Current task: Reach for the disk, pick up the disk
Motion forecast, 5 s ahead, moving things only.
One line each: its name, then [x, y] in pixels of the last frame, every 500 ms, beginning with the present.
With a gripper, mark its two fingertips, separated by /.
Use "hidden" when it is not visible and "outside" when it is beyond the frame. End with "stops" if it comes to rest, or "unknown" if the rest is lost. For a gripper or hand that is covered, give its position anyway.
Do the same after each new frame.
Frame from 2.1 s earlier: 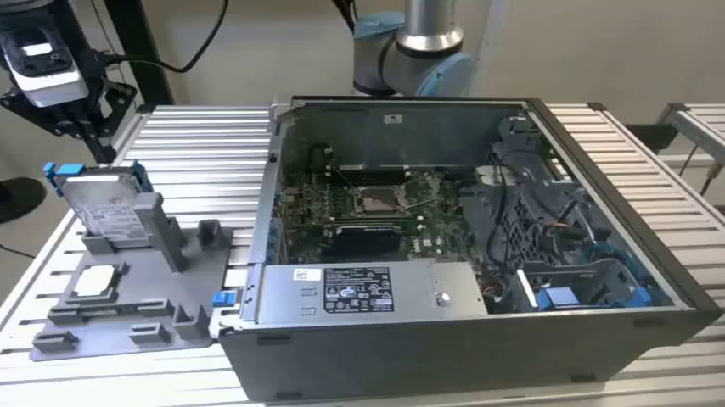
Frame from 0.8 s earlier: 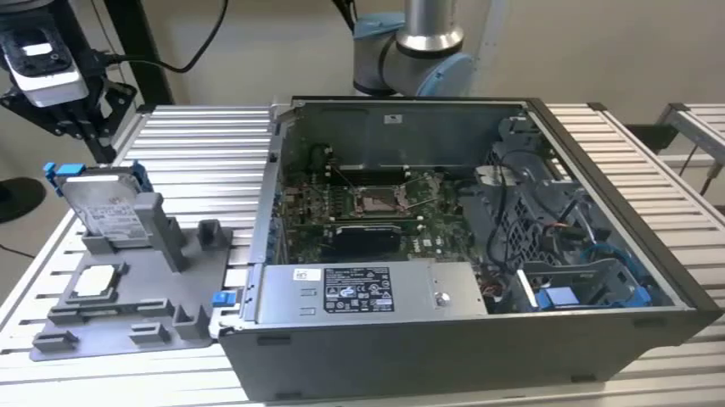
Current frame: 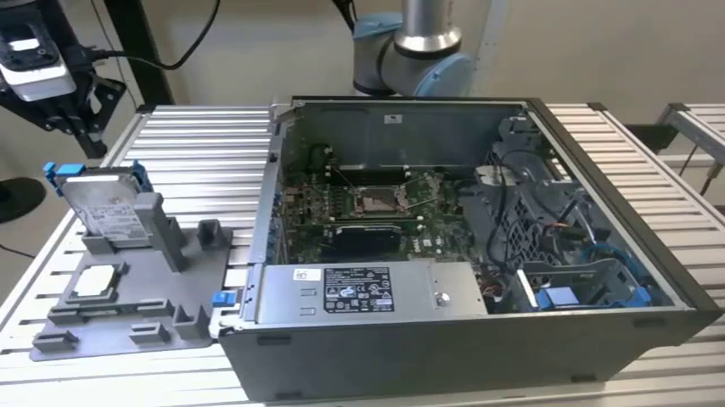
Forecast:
gripper: [101, 154]/[101, 154] [85, 153]/[85, 153] [71, 153]/[71, 153] [63, 153]/[63, 153] stops

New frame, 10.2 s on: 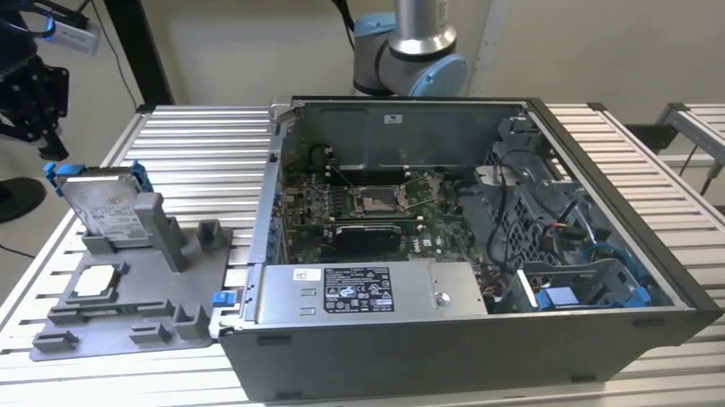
gripper: [59, 158]/[59, 158] [59, 158]/[59, 158] [63, 159]/[63, 159] [63, 159]/[63, 159] [75, 130]/[37, 174] [75, 130]/[37, 174] [75, 130]/[37, 174] [74, 131]/[40, 176] [75, 135]/[46, 179] [78, 140]/[50, 184] [82, 144]/[55, 188]

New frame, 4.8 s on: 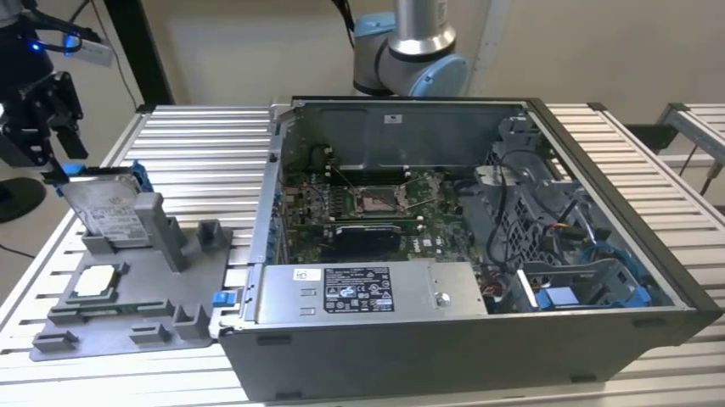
gripper: [80, 143]/[53, 187] [84, 143]/[58, 186] [87, 144]/[62, 186] [83, 147]/[58, 190] [84, 151]/[58, 194] [85, 156]/[60, 200] [88, 160]/[64, 204] [92, 163]/[68, 207] [95, 168]/[72, 211] [98, 172]/[75, 216] [100, 176]/[78, 220]

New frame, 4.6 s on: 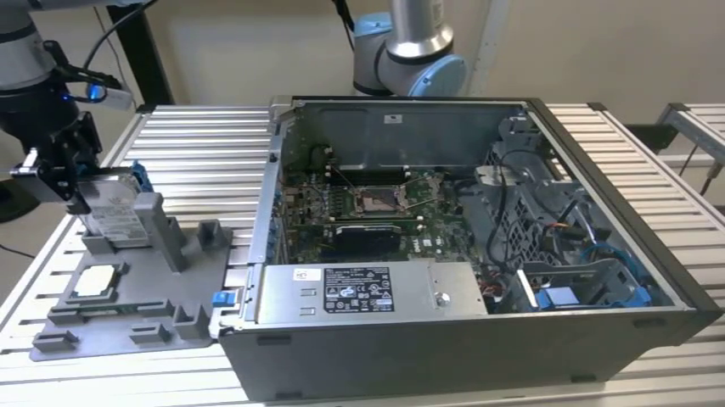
gripper: [98, 173]/[76, 217] [100, 177]/[78, 220] [100, 177]/[79, 221] [101, 178]/[79, 221] [101, 178]/[79, 222] [101, 178]/[79, 222] [95, 205]/[95, 205] stops

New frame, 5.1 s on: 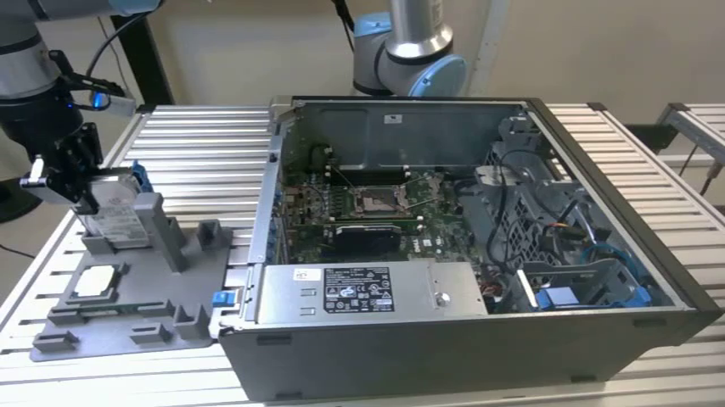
hard disk in blue caddy: [112, 207] [112, 206] [111, 203] [110, 199] [108, 196] [107, 193] [105, 189] [103, 186] [102, 183] [101, 180] [99, 177]
gripper: [95, 206]/[95, 206] [95, 206]/[95, 206] [93, 202]/[93, 202] [90, 198]/[90, 198] [88, 195]/[88, 195] [86, 192]/[86, 192] [83, 188]/[83, 188] [81, 184]/[81, 184] [79, 180]/[79, 180] [76, 177]/[76, 177] [74, 173]/[74, 173]

